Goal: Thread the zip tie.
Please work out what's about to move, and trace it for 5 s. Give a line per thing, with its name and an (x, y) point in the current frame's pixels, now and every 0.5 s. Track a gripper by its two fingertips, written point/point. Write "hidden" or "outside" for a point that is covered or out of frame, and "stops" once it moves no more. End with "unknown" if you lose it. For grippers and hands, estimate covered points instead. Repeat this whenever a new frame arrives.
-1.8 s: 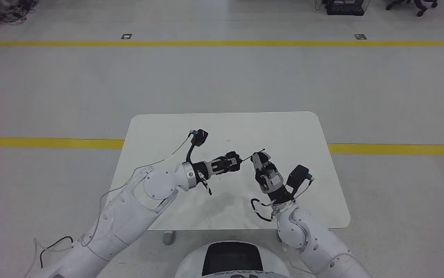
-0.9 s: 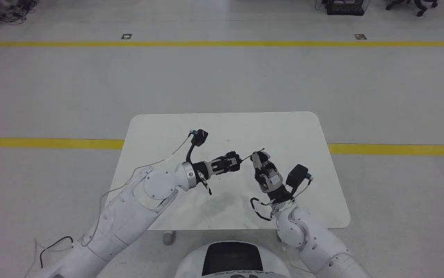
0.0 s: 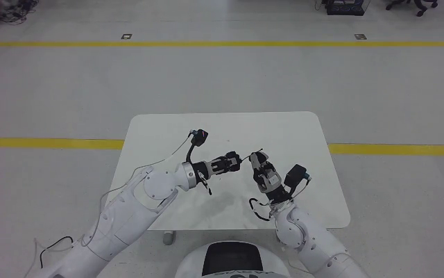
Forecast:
robot's right gripper: (252, 153)/(252, 152) (248, 153)/(249, 153) (248, 154)/(248, 154) (250, 154)/(250, 154) (247, 155)/(247, 155) (247, 156)/(247, 156) (249, 156)/(254, 152) (250, 172)/(269, 156) (257, 163)/(273, 149) (261, 169)/(268, 160) (257, 180)/(261, 174)

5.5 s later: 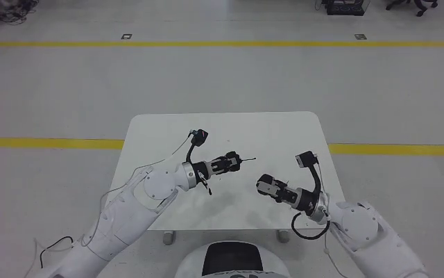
black zip tie: (228, 166) (228, 166) (228, 166) (227, 165) (226, 164) (227, 165) (228, 164) (230, 167) (233, 168) (236, 169) (239, 170)
robot's left gripper: (239, 159)/(239, 159) (239, 159)/(239, 159) (239, 159)/(239, 159) (239, 159)/(239, 159) (239, 159)/(239, 159) (236, 154)/(236, 154) (238, 153)/(238, 153) (238, 158)/(238, 158) (242, 159)/(242, 158) (247, 160)/(247, 160) (250, 163)/(250, 162)
robot's right gripper: (258, 186)/(259, 182) (259, 191)/(257, 188) (261, 196)/(257, 193) (261, 197)/(257, 194) (261, 197)/(257, 194) (261, 197)/(257, 194) (259, 193)/(259, 190) (277, 178)/(259, 186) (279, 176)/(254, 189) (290, 167)/(254, 186) (290, 164)/(253, 182)

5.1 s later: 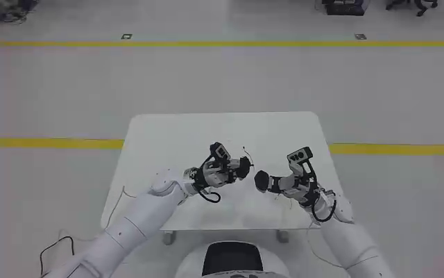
black zip tie: (251, 158) (251, 157) (249, 154) (249, 155) (248, 157) (247, 159) (248, 160) (252, 161) (254, 163) (256, 164) (257, 167)
robot's right gripper: (292, 162)/(254, 180) (292, 160)/(252, 178) (290, 164)/(247, 182) (277, 167)/(250, 177) (273, 167)/(252, 176) (272, 166)/(253, 174) (265, 169)/(258, 171) (261, 170)/(260, 170) stops

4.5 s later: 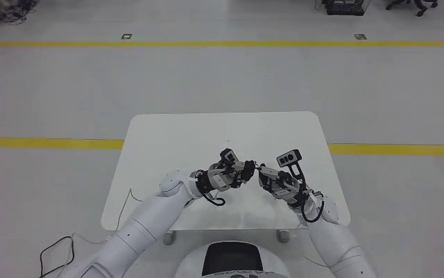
black zip tie: (256, 164) (257, 167) (257, 168) (256, 169) (255, 170) (254, 171) (253, 172) (253, 173) (253, 174) (254, 175) (257, 175)
robot's right gripper: (259, 169)/(258, 169) (258, 169)/(258, 169) (257, 169)/(257, 169) (255, 170)/(255, 170) (255, 170)/(254, 170) (253, 170)/(253, 170) (251, 171)/(251, 172) (250, 173)/(250, 173) (249, 173)/(249, 174) stops

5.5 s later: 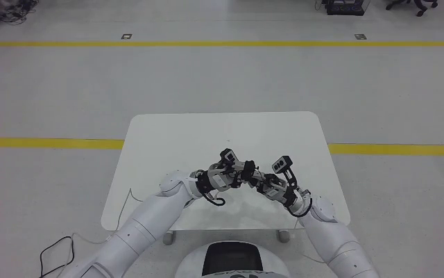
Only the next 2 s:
black zip tie: (260, 175) (263, 173) (257, 174) (242, 175) (234, 176)
black zip tie: (245, 172) (245, 167) (238, 167) (221, 170) (213, 171)
robot's left gripper: (255, 167)/(255, 166) (255, 167)/(255, 166) (251, 159)/(250, 158) (229, 162)/(228, 162) (223, 165)/(223, 165)
robot's right gripper: (248, 172)/(247, 172) (264, 161)/(244, 179) (282, 155)/(260, 171) (288, 154)/(266, 169) (283, 156)/(262, 172)

